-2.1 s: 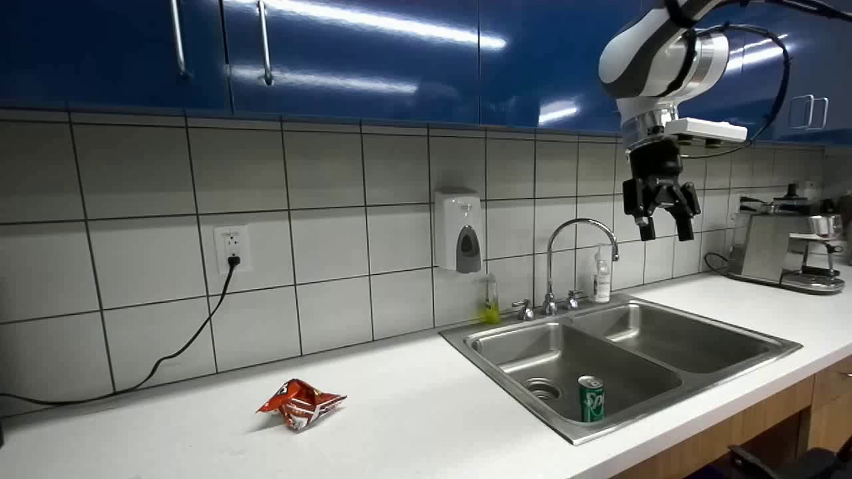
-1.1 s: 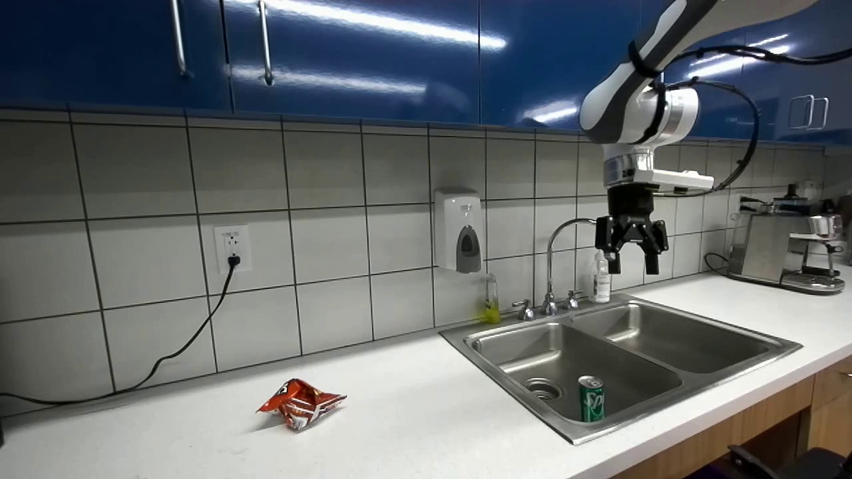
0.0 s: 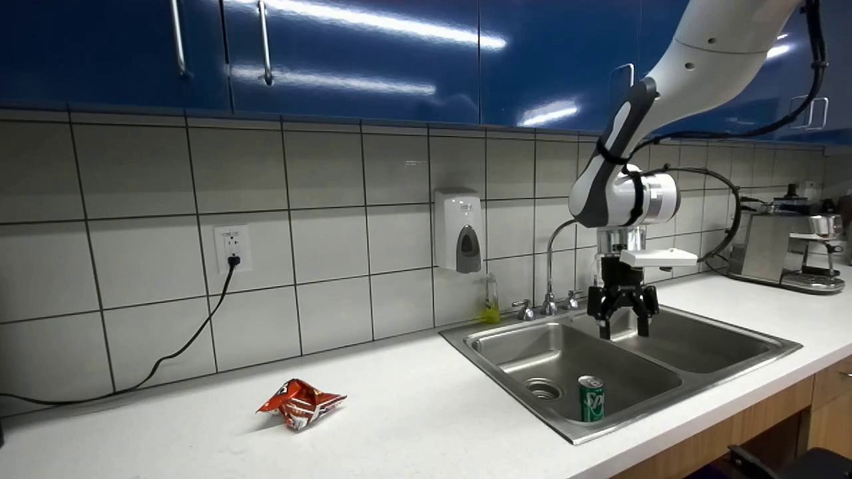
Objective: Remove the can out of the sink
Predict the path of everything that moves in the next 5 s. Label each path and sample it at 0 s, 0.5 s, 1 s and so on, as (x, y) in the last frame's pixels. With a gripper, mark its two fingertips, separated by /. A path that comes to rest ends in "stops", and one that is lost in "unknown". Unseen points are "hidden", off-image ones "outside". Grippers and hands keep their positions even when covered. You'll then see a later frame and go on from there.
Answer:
green Sprite can: (591, 400) (591, 400) (591, 400) (591, 400) (591, 400) (591, 400) (591, 400) (592, 400) (592, 400) (589, 392) (585, 383)
gripper: (641, 336)/(608, 339) (630, 356)/(599, 362) (615, 368)/(586, 375) (612, 378)/(584, 385) (608, 382)/(580, 390) (607, 386)/(580, 394) (607, 388)/(580, 396) (606, 388)/(579, 397) (601, 394)/(583, 399) (601, 393)/(582, 398) (594, 376)/(576, 381)

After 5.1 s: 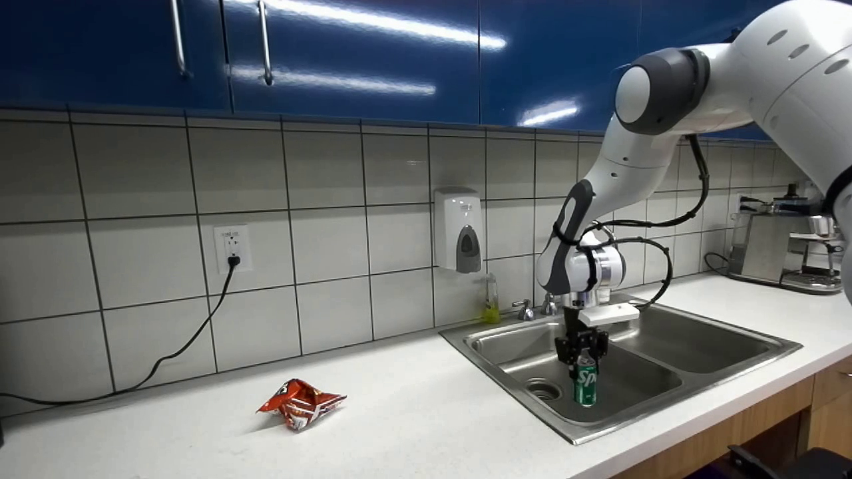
green Sprite can: (584, 382) (579, 363) (571, 353) (557, 352) (542, 358) (524, 374) (507, 391) (496, 401) (487, 409) (478, 416) (473, 419)
gripper: (594, 373)/(576, 378) (587, 354)/(570, 359) (579, 343)/(562, 348) (566, 340)/(551, 346) (551, 343)/(537, 350) (533, 360)/(520, 368) (513, 376)/(500, 386) (501, 390)/(487, 400) (490, 401)/(476, 413) (485, 399)/(471, 411) (488, 391)/(467, 407)

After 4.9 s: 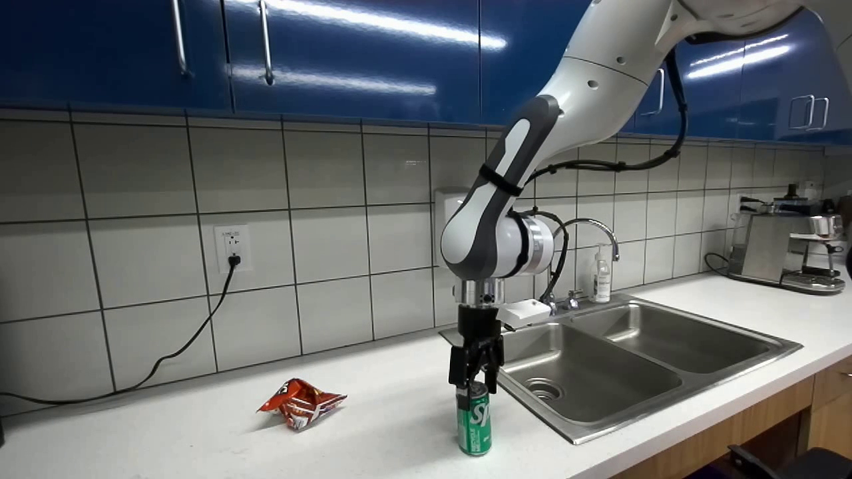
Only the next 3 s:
gripper: (488, 391)/(467, 408) (486, 383)/(464, 398) (483, 358)/(461, 372) (500, 340)/(477, 352) (536, 324)/(513, 333) (587, 323)/(564, 332) (618, 317)/(594, 326)

